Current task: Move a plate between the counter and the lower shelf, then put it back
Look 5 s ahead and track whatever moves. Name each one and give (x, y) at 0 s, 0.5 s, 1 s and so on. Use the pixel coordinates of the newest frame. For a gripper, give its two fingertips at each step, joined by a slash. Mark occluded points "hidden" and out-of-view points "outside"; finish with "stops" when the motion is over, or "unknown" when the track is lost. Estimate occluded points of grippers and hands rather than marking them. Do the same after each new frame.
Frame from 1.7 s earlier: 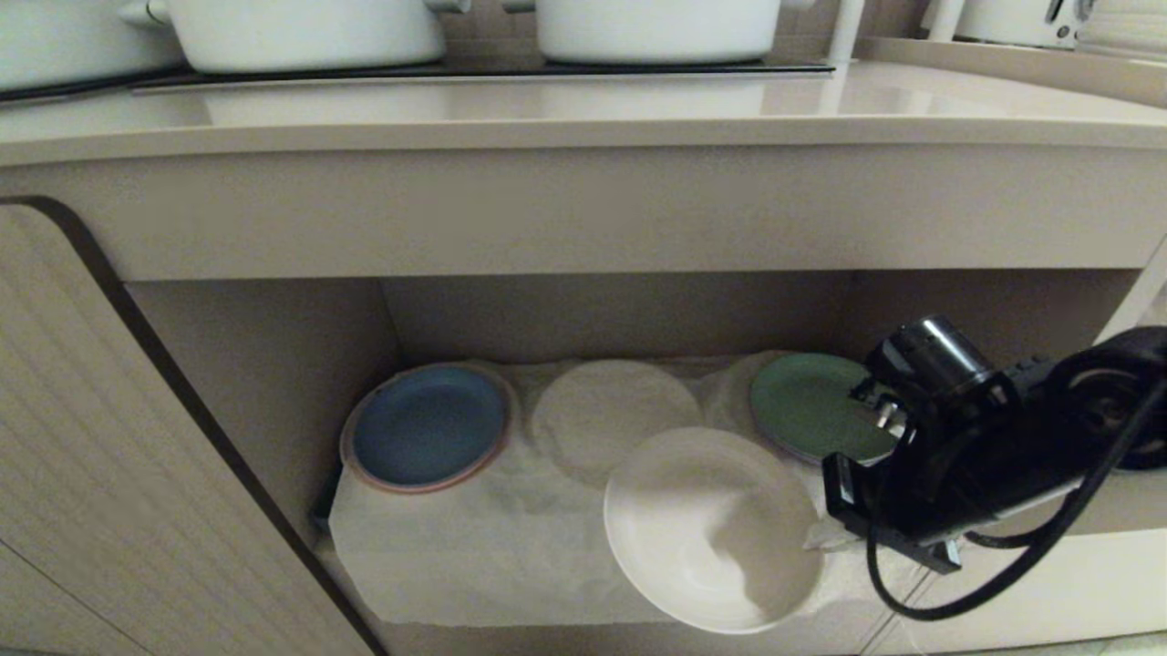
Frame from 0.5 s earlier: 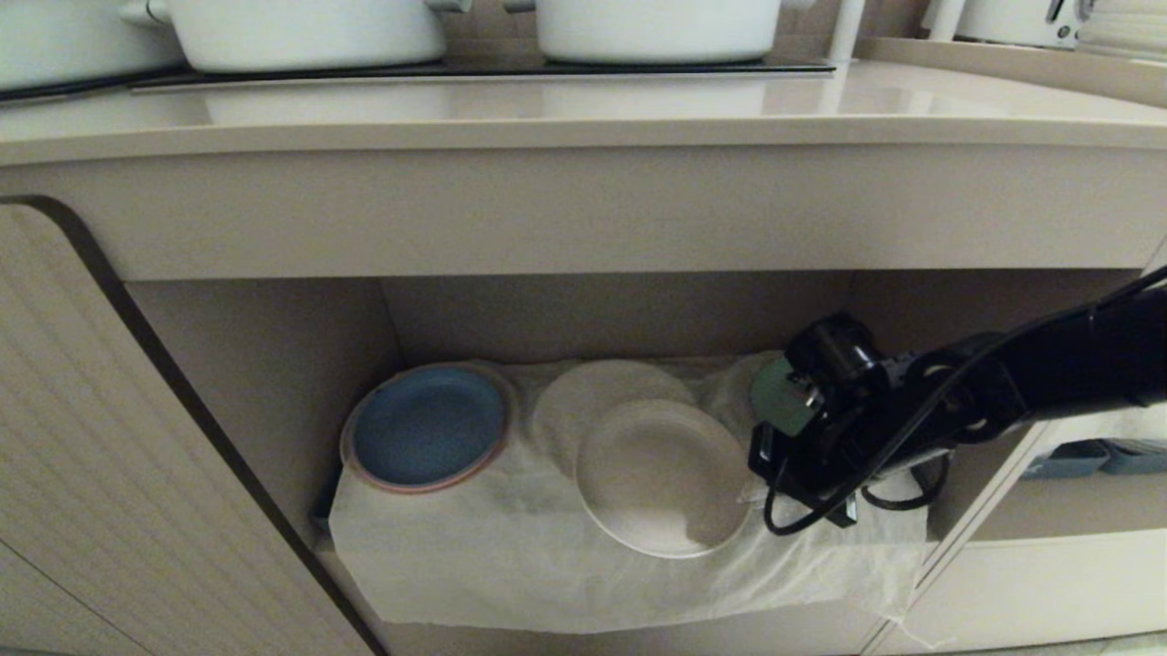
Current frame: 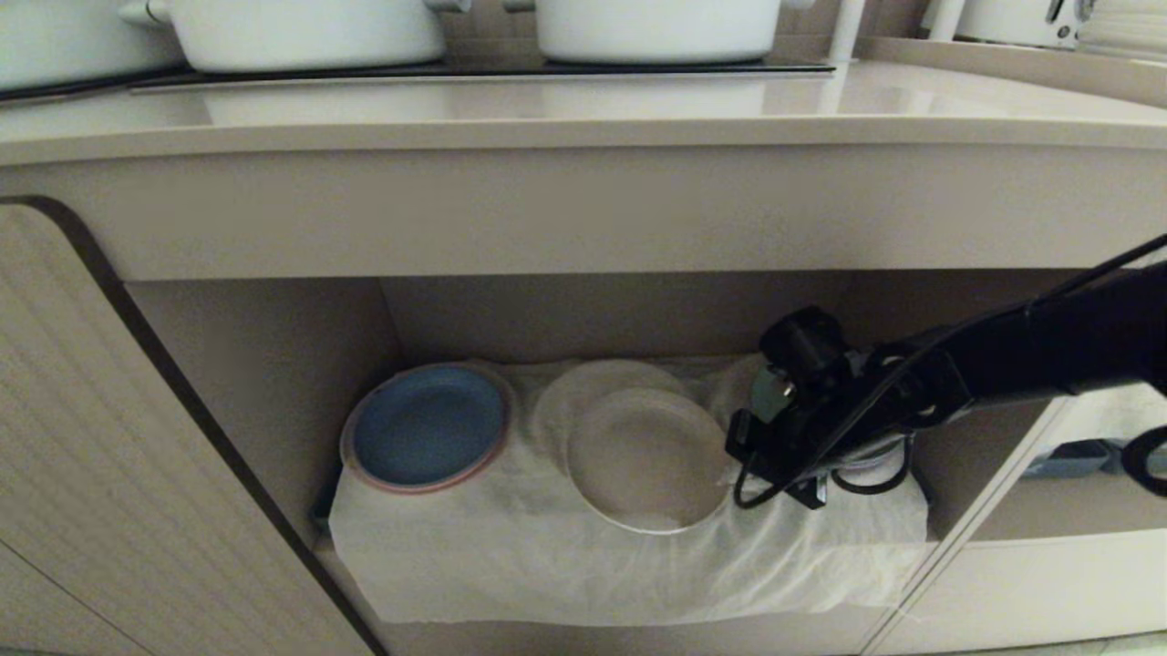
beige plate: (649, 461) (630, 446) (634, 441) (625, 433) (618, 426) (621, 422) (625, 422) stops
robot's right gripper: (725, 485)/(729, 488) (700, 475)/(704, 478) (699, 473)/(702, 476) (690, 466)/(694, 469) stops

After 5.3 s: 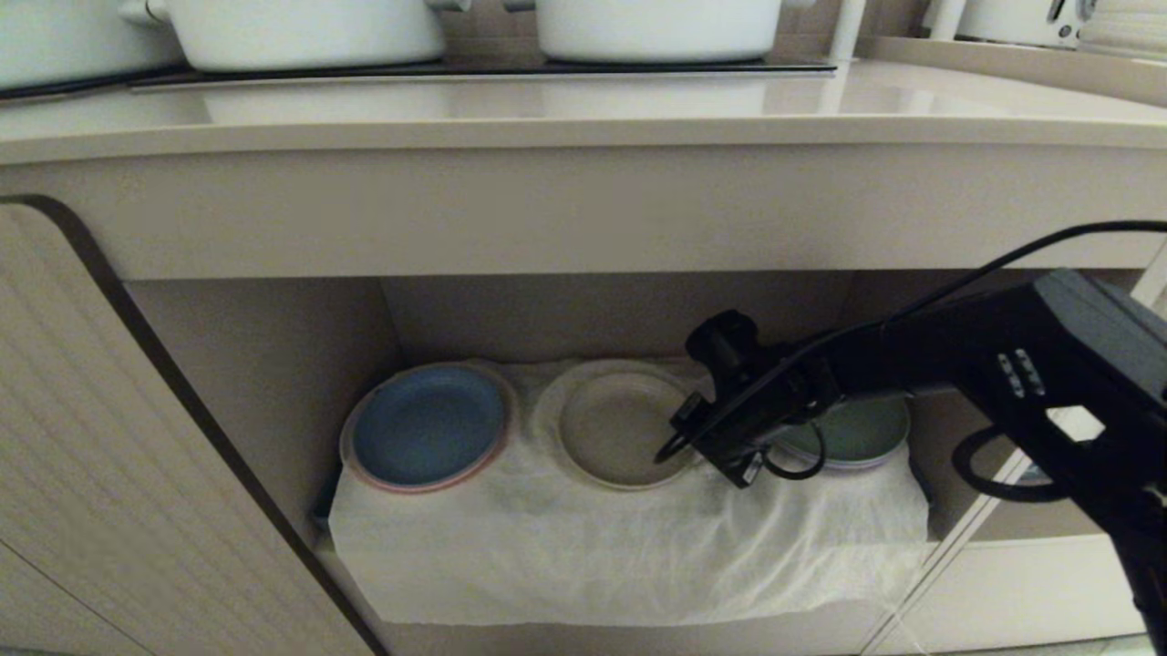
robot's right gripper: (678, 452)/(696, 468) (665, 440)/(709, 479) (664, 443)/(720, 491) (668, 447)/(729, 498) (670, 456)/(737, 509) (676, 467)/(749, 524) (699, 520)/(787, 574) (732, 556)/(837, 612) (788, 620)/outside outside outside

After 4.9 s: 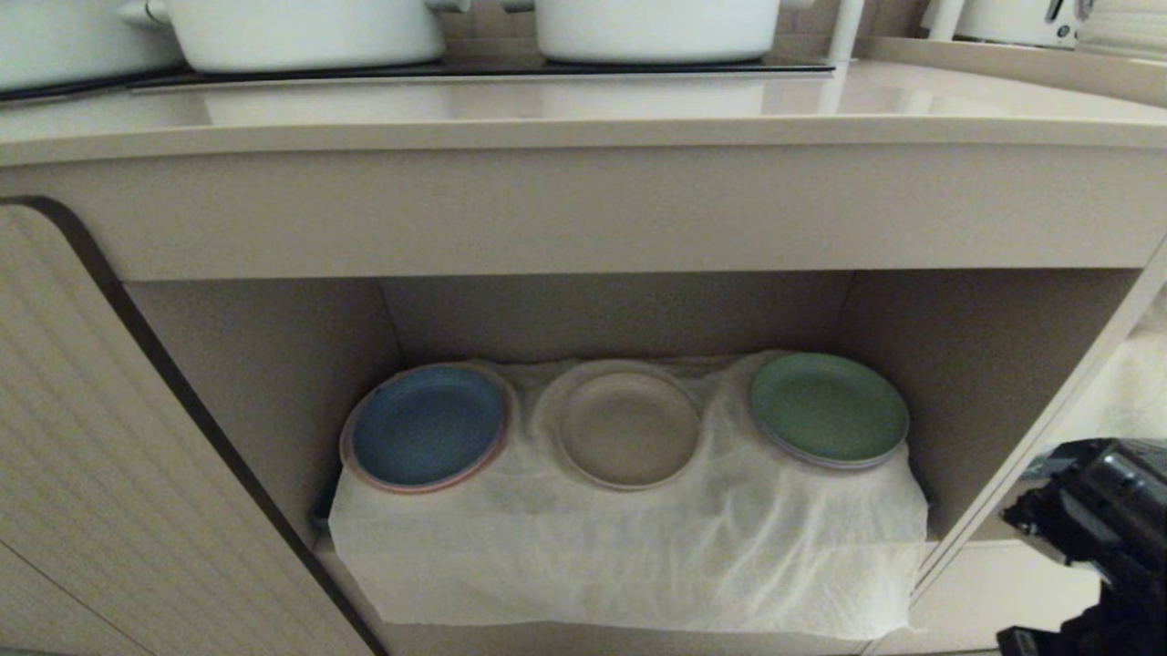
robot's right gripper: outside (1063, 639)/(1067, 639) (1093, 578)/(1097, 577) (1161, 619)/(1165, 618) outside outside outside outside outside outside outside

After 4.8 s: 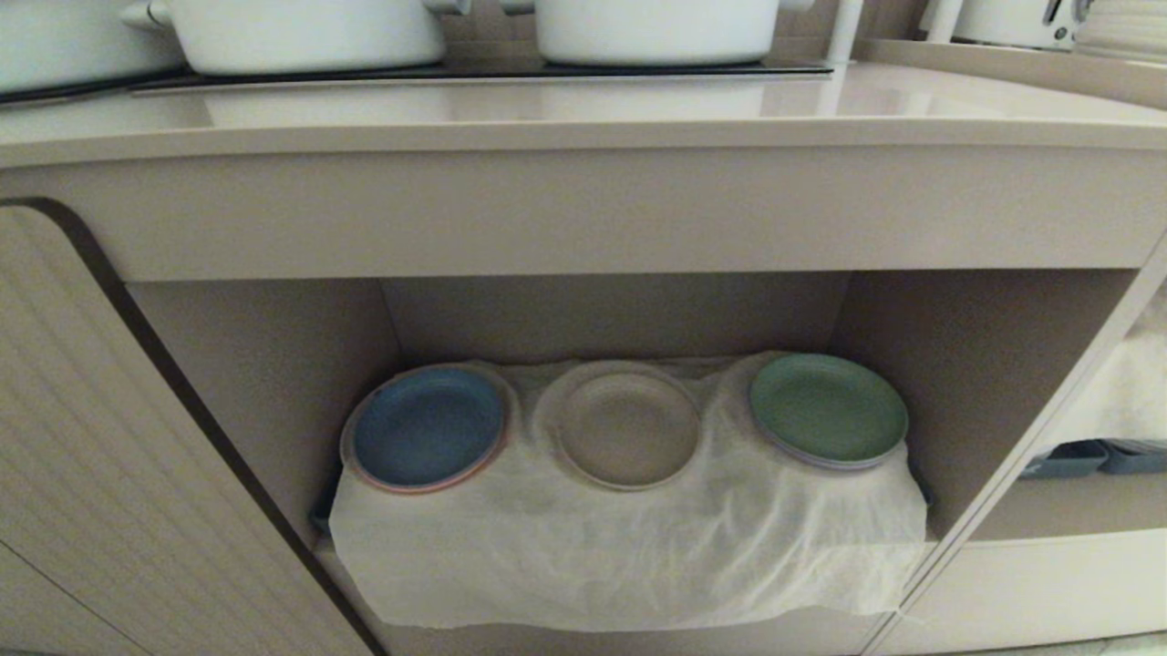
robot's right gripper: outside outside outside (1054, 554)/(1056, 551) (880, 609)/(881, 605) (752, 539)/(754, 537) (711, 486)/(713, 485) (700, 467)/(702, 466) (680, 473)/(718, 463) (662, 457)/(716, 449) (649, 451)/(710, 450)

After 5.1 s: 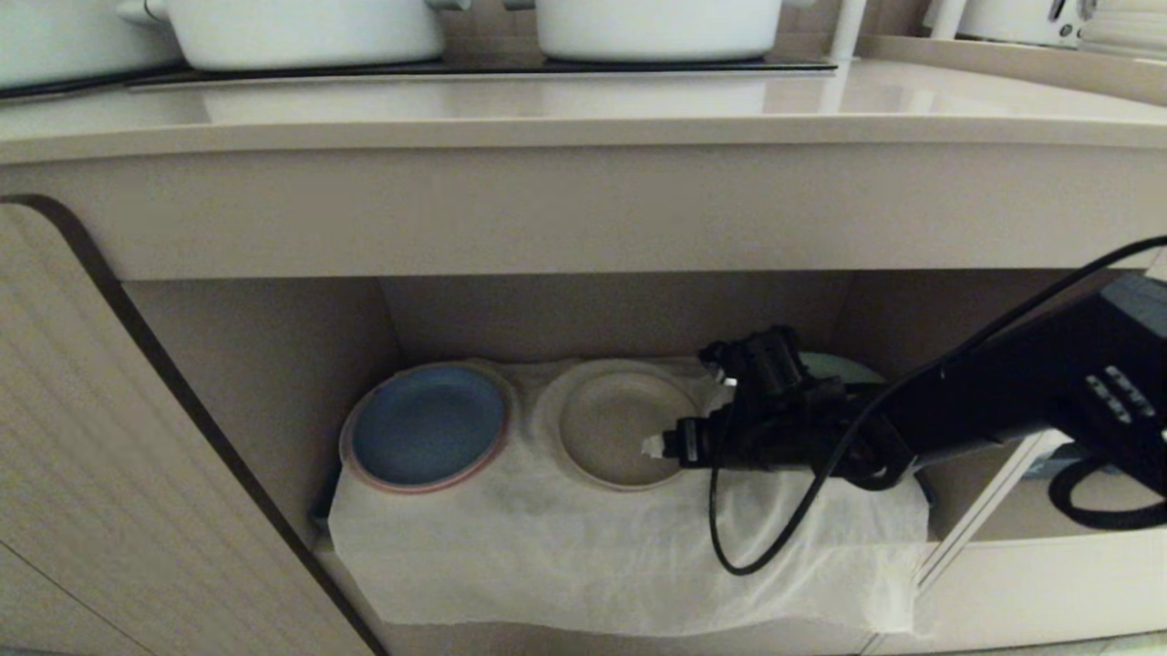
beige plate: (629, 428) (629, 428) (629, 428) (629, 428) (629, 428) (629, 428) (629, 428) (624, 428) (612, 428) (602, 428) (602, 428)
robot's right gripper: (645, 450)/(707, 450) (640, 447)/(707, 451) (637, 448)/(705, 452) (632, 447)/(700, 452) (639, 451)/(709, 456) (640, 449)/(710, 455) (639, 450)/(708, 456) (648, 449)/(698, 453) (672, 449)/(674, 450) (673, 451)/(675, 451) (678, 458)/(681, 458)

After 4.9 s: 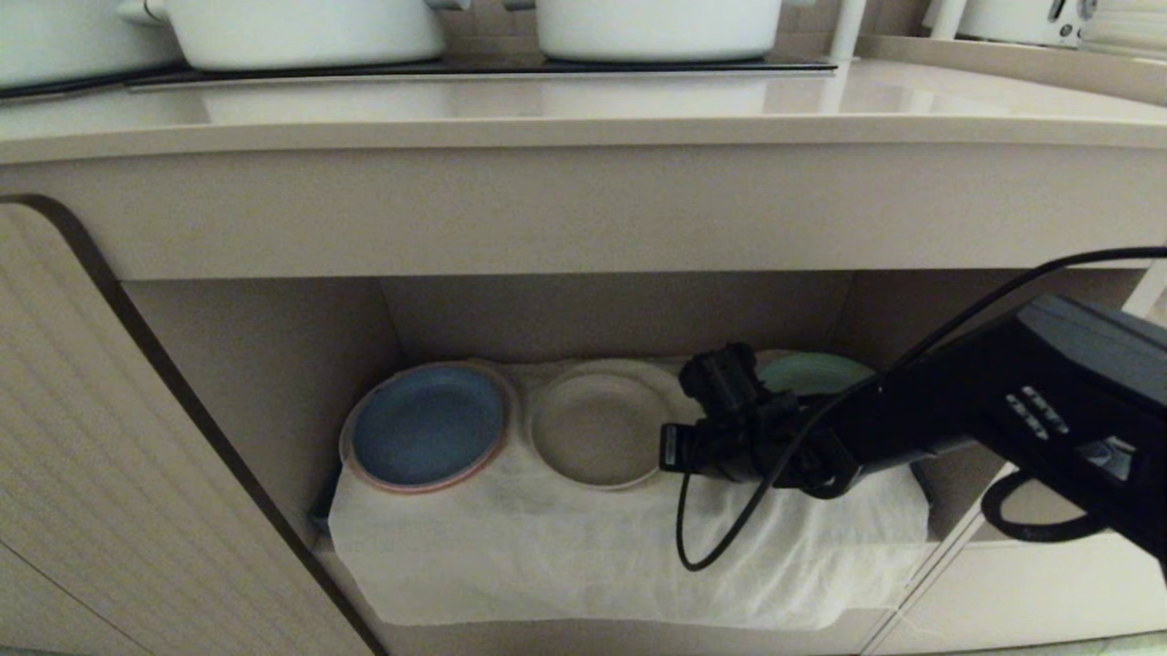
robot's right gripper: (675, 454)/(678, 454) (692, 474)/(695, 474) (693, 474)/(696, 474) (682, 462)/(685, 462) (675, 436)/(677, 436) (678, 432)/(681, 432) (660, 433)/(697, 439) (643, 422)/(699, 431) (636, 425)/(699, 435) stops

